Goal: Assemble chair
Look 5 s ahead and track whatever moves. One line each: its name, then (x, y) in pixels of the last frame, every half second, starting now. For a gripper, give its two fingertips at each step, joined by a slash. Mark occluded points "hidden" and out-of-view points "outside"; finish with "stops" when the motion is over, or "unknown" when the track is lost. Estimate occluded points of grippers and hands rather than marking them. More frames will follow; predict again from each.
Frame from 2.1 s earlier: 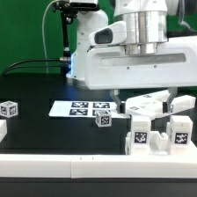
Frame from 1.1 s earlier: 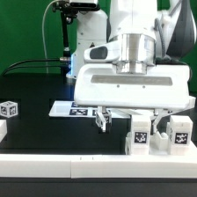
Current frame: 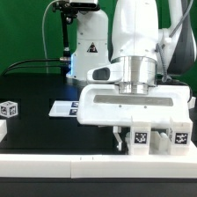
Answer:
white chair seat with legs: (159, 141) (160, 141) (154, 128) (147, 111) (143, 110) (143, 113) (147, 120) (153, 126) (152, 129) (150, 129) (152, 128)
gripper: (125, 152)/(137, 153) (128, 152)/(130, 152) (114, 126)/(116, 126) (118, 112)/(120, 112) (120, 105)/(121, 105) (116, 108)/(118, 108) (115, 111)/(117, 110) (125, 124)/(127, 124) (123, 126)/(124, 126) (121, 128)/(122, 128) (110, 128)/(128, 129)

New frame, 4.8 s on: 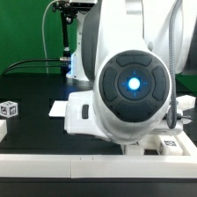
gripper: (120, 129)/(122, 129) (105, 131)/(138, 132) (98, 102)/(137, 101) (95, 69)/(132, 67) (98, 72)/(135, 71) (123, 73)/(156, 72) (134, 80)/(165, 80) (140, 81)/(171, 82) (147, 86)/(175, 89) (148, 89)/(172, 93) (157, 92)/(180, 95)

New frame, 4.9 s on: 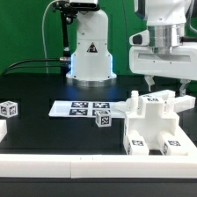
white chair backrest: (155, 105) (157, 105) (159, 105) (159, 101) (159, 94) (159, 88) (148, 90) (131, 94) (111, 98) (94, 101) (86, 104)
white cube nut with tags: (103, 119) (103, 119) (103, 119) (103, 119) (103, 119) (103, 119) (103, 119) (103, 120) (102, 121) (101, 122) (100, 122)
gripper: (157, 91)/(180, 95) (161, 100)/(183, 104) (163, 103)/(181, 107) (167, 104)/(177, 106) (173, 99)/(182, 101) (172, 92)/(178, 94) (149, 86)/(152, 89) (117, 93)/(116, 95) (106, 99)/(101, 102) (86, 98)/(78, 101) (80, 100)/(69, 102)

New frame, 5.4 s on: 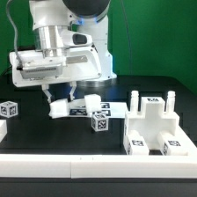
white chair backrest: (75, 106) (66, 114) (60, 119) (59, 124) stops
white cube nut with tags: (100, 122) (103, 122) (110, 128) (111, 129) stops
gripper: (66, 102)/(54, 104) (61, 108)/(49, 109) (52, 114)/(40, 115) (55, 113)/(27, 114) (60, 93)/(31, 93) (58, 92)/(37, 91) (61, 85)/(55, 81) (52, 90)/(70, 87) (43, 98)/(71, 97) (62, 114)/(93, 111) (55, 120)/(87, 116)

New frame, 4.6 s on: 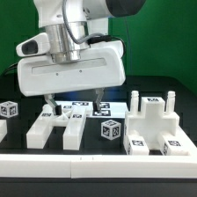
white chair backrest: (58, 124) (58, 124) (58, 124) (58, 124) (59, 114) (63, 91) (81, 78) (111, 67) (128, 71) (143, 73) (155, 77)
gripper: (61, 114)/(93, 111) (55, 125)/(87, 121) (56, 128)/(87, 126) (61, 129)/(89, 129) (68, 129)/(81, 129) (72, 104)/(85, 103) (93, 83)/(107, 82) (123, 71)/(138, 71) (137, 75)/(152, 75) (167, 77)/(182, 76) (165, 83)/(180, 83)

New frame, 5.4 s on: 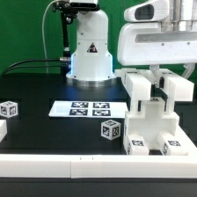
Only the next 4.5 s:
white chair seat with legs: (154, 128) (154, 128) (154, 129) (152, 128) (149, 128) (148, 127) (151, 128) (154, 129) stops
white chair backrest: (154, 83) (155, 89) (155, 94) (153, 98) (151, 102) (149, 106) (152, 106) (154, 106) stops
gripper: (164, 87)/(179, 86) (165, 93)/(180, 93) (165, 99)/(180, 98) (161, 99)/(185, 98) (157, 99)/(191, 98) (163, 98)/outside (167, 101)/outside (166, 94)/outside (141, 64)/(176, 61) (137, 63)/(171, 60)

